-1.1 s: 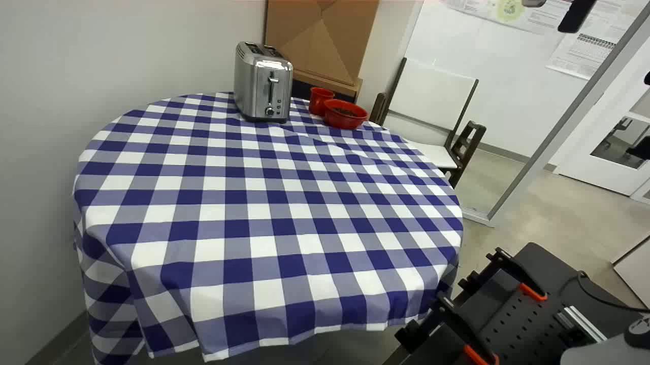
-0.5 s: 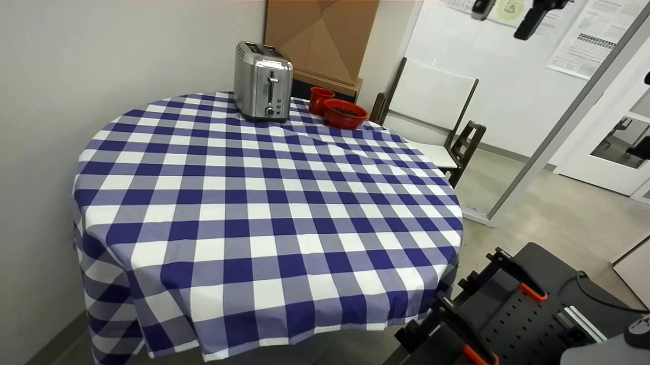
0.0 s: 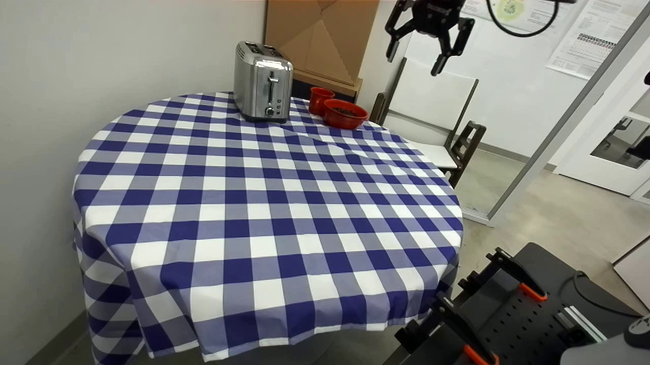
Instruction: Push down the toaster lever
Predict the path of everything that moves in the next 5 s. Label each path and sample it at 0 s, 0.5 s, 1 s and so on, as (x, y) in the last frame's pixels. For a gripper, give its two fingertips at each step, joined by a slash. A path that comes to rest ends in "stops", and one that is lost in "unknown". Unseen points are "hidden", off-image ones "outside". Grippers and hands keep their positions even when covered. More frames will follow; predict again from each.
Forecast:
toaster lever: (273, 80) (273, 80) (273, 80) (273, 80) (273, 81) (273, 82) (273, 84) (272, 97) stops
black two-finger robot gripper: (389, 61)/(434, 75) (326, 48)/(371, 61) (290, 39)/(333, 46) (277, 42)/(315, 42) (270, 53)/(300, 52) (271, 66)/(290, 65) (272, 79)/(279, 79) (271, 95)/(275, 95) (273, 102)/(277, 102) (272, 99)/(290, 102) (284, 75)/(312, 81)

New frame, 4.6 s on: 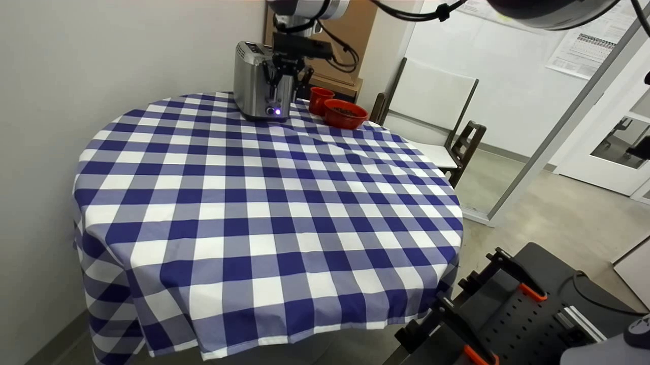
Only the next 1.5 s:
black two-finger robot gripper: (271, 98)/(294, 102) (288, 69)/(317, 76) (304, 40)/(340, 49) (317, 17)/(359, 27)

